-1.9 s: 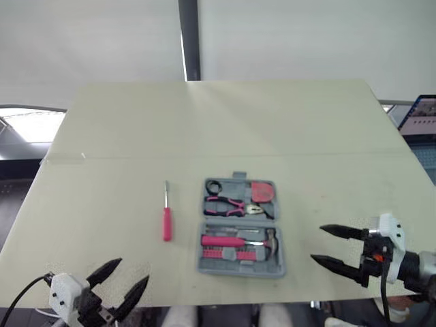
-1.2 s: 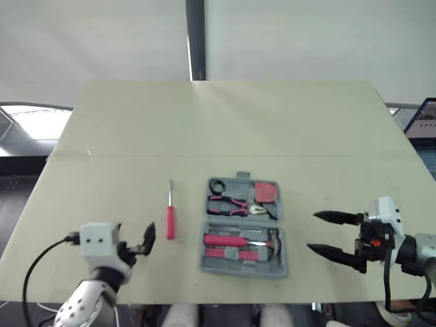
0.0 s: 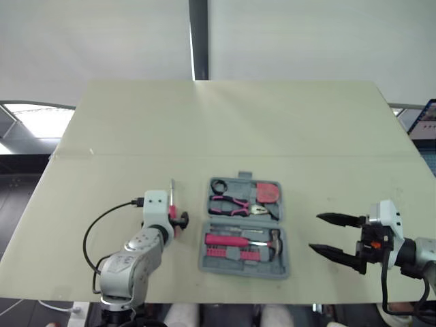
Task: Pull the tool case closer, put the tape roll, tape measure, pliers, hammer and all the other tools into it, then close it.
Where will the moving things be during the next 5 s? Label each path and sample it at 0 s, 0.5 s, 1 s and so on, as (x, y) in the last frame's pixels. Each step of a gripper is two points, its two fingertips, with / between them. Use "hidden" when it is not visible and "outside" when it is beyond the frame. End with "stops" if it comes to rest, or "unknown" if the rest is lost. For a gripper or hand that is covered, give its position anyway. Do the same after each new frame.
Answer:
pink-handled screwdriver: (170, 215) (170, 213) (174, 214) (181, 224) (189, 245) (197, 261) (217, 255) (229, 265) (237, 264) (244, 260) (242, 261)
left gripper: (154, 214)/(185, 213) (161, 212)/(182, 211) (171, 215)/(178, 217) (178, 222)/(184, 230) (184, 241)/(188, 252) (191, 256)/(193, 268) (211, 252)/(213, 261) (223, 261)/(225, 271) (233, 261)/(235, 270) (241, 258)/(243, 267) (239, 258)/(241, 267)
right gripper: (316, 216)/(309, 245) (318, 216)/(309, 245) (317, 215)/(308, 243) (316, 217)/(306, 245) (316, 229)/(307, 259) (317, 232)/(310, 266) (312, 228)/(306, 262) (314, 234)/(307, 268) (317, 234)/(310, 268) stops

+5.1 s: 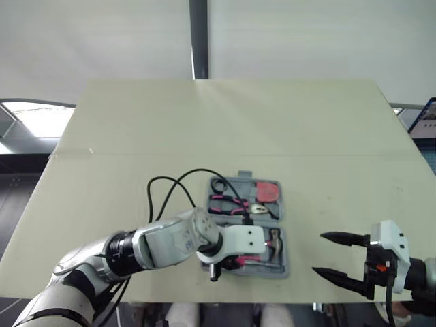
left gripper: (238, 258)/(240, 267) (239, 258)/(241, 267) (240, 259)/(241, 268) (241, 255)/(242, 274) (247, 249)/(247, 256) (240, 251)/(240, 255) (241, 257)/(241, 260) (239, 258)/(240, 262) (240, 260)/(241, 263) (232, 259)/(235, 264) (191, 249)/(205, 259)
right gripper: (320, 235)/(312, 268) (320, 234)/(312, 267) (320, 234)/(311, 268) (322, 235)/(314, 269) (321, 234)/(312, 266) (321, 228)/(312, 260) (322, 229)/(313, 260) (324, 228)/(314, 259) (324, 228)/(314, 259) (323, 230)/(313, 260) (318, 232)/(307, 257)

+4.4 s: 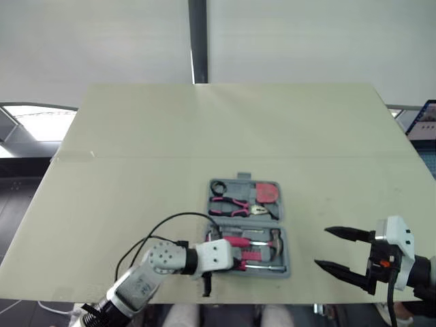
pink-handled screwdriver: (242, 266) (242, 266) (242, 266) (242, 266) (242, 266) (242, 266) (242, 266) (243, 265) (244, 276) (246, 288) (247, 292)
gray tool case: (246, 228) (246, 228) (246, 228) (246, 228) (246, 228) (243, 228) (243, 228) (246, 228) (246, 237) (247, 246) (247, 250)
left gripper: (240, 262)/(241, 265) (200, 251)/(211, 260) (159, 241)/(180, 256) (167, 241)/(168, 243) (184, 226)/(185, 228) (199, 218)/(200, 220) (204, 220)/(205, 222) (211, 217)/(212, 219) (210, 227)/(211, 229) (209, 237)/(210, 239) (207, 242)/(208, 244)
right gripper: (324, 230)/(314, 260) (319, 232)/(308, 258) (314, 234)/(302, 255) (310, 241)/(309, 243) (296, 225)/(296, 227) (290, 221)/(290, 223) (282, 223)/(281, 225) (279, 221)/(278, 223) (279, 229)/(278, 231) (279, 237)/(279, 239) (281, 240)/(281, 242)

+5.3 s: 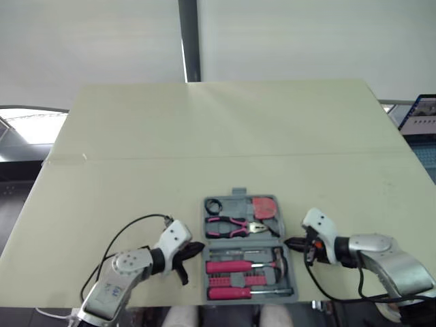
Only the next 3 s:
left gripper: (204, 244)/(205, 246) (189, 269)/(190, 272) (221, 273)/(221, 276) (228, 274)/(229, 277) (223, 267)/(223, 269) (217, 259)/(218, 262) (213, 253)/(213, 256)
right gripper: (285, 240)/(284, 243) (301, 217)/(300, 219) (287, 198)/(287, 200) (279, 201)/(279, 203) (273, 202)/(273, 204) (266, 203)/(266, 205) (262, 204)/(262, 206)

